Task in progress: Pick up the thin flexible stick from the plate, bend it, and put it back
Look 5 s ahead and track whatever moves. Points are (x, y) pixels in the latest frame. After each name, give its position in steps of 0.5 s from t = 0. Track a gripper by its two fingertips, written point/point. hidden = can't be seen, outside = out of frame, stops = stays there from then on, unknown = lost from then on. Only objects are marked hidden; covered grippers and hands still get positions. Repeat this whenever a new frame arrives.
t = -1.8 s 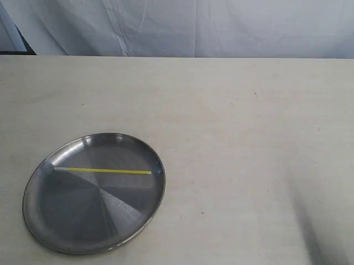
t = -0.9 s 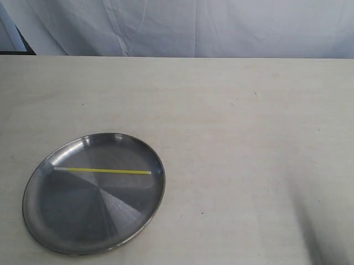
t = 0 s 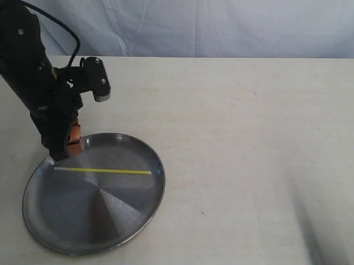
thin yellow flexible stick: (102, 171) (102, 171) (102, 171) (102, 171) (102, 171) (102, 172) (101, 171) (106, 164) (112, 138) (126, 121) (144, 122)
robot's left gripper: (75, 129)/(80, 155) (78, 141)/(81, 165) (79, 148)/(80, 173) (76, 164)/(74, 188) (77, 169)/(76, 192) (77, 176)/(77, 189) (78, 182)/(78, 184) (85, 178)/(85, 180) (80, 155)/(81, 157) (106, 155)/(107, 156) (126, 160)/(127, 161)

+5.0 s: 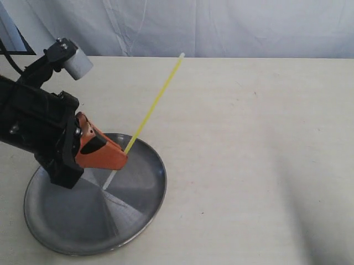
thin yellow flexible stick: (144, 122) (151, 124) (153, 124) (152, 122) (150, 118) (153, 116) (159, 126) (164, 125) (163, 119) (157, 105) (157, 107)
robot's left gripper: (126, 160)/(127, 161) (133, 162)/(134, 164) (134, 161)/(135, 163) (134, 160)/(135, 161) (134, 160)/(135, 161) (140, 158)/(140, 159) (145, 154)/(146, 155) (151, 145)/(151, 145) (139, 132)/(154, 149) (142, 142)/(152, 152) (146, 154)/(147, 155)
robot's right gripper: outside outside (253, 53)/(267, 75) (145, 68)/(172, 81) (150, 82)/(152, 83) (151, 79)/(153, 80) (155, 77)/(158, 78) (161, 94)/(163, 94) (161, 84)/(164, 84) (160, 68)/(162, 69) (160, 73)/(162, 74)

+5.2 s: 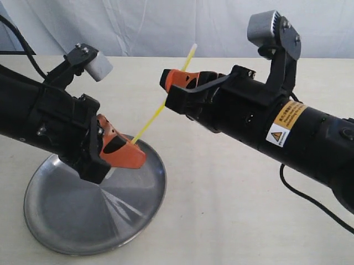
thin yellow flexible stick: (158, 113) (163, 128) (164, 135) (168, 142) (170, 146) (171, 150) (170, 150) (170, 145) (171, 145) (172, 147) (173, 148)
robot's left gripper: (145, 156)/(146, 157) (144, 160)/(145, 161) (144, 160)/(145, 161) (151, 162)/(152, 162) (158, 160)/(159, 161) (159, 154)/(160, 155) (159, 143)/(160, 144) (166, 139)/(167, 139) (166, 140)/(167, 141) stops
robot's right gripper: (161, 81)/(164, 81) (165, 99)/(168, 99) (167, 110)/(170, 110) (169, 116)/(172, 115) (173, 124)/(175, 123) (171, 133)/(174, 132) (170, 145)/(173, 143) (172, 150)/(174, 149) (173, 152)/(175, 150) stops

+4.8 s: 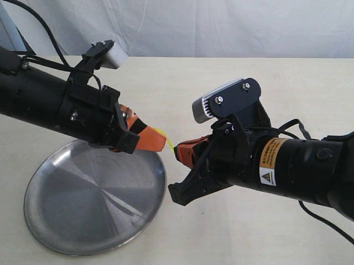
thin yellow flexible stick: (172, 147) (174, 149) (176, 151) (177, 152) (178, 152) (179, 152) (180, 154) (181, 154) (180, 152) (178, 151) (178, 149)
robot's left gripper: (167, 143)/(168, 143) (168, 142)/(169, 143) (174, 150)/(175, 150) (178, 154)/(179, 154) (178, 153)/(179, 154) (178, 153)/(179, 153) (184, 159)/(185, 159) (185, 160)/(186, 161) (181, 148)/(182, 148) (180, 142)/(181, 143) (180, 143)/(181, 143)
robot's right gripper: (174, 154)/(176, 152) (174, 154)/(176, 152) (179, 159)/(181, 158) (180, 160)/(182, 159) (180, 160)/(182, 159) (180, 160)/(182, 159) (180, 161)/(182, 159) (180, 162)/(182, 161) (180, 161)/(182, 160) (170, 168)/(172, 166) (169, 169)/(171, 167)

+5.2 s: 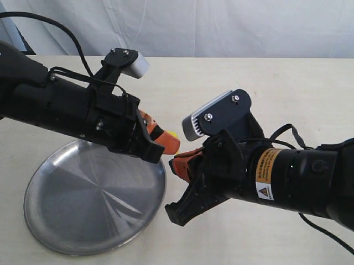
thin yellow flexible stick: (178, 149) (178, 149) (178, 148) (173, 156) (166, 166) (136, 161) (117, 167) (119, 182) stops
robot's left gripper: (180, 143)/(181, 143) (182, 144)/(183, 145) (183, 143)/(184, 144) (171, 133)/(177, 135) (115, 92)/(138, 96) (81, 70)/(82, 70) (74, 64)/(75, 64) (58, 58)/(58, 58) outside outside outside
robot's right gripper: (169, 169)/(171, 168) (168, 169)/(170, 168) (167, 169)/(169, 167) (165, 170)/(167, 168) (169, 174)/(171, 173) (129, 154)/(130, 153) (114, 162)/(116, 160) (138, 153)/(138, 153) (200, 142)/(200, 142) (218, 116)/(218, 116) outside

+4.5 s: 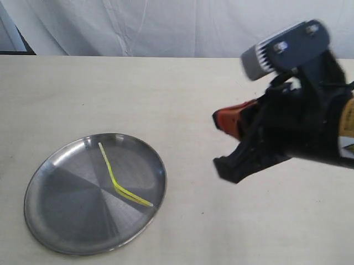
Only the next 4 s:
robot's right gripper: (218, 116)/(218, 116) outside outside outside stops

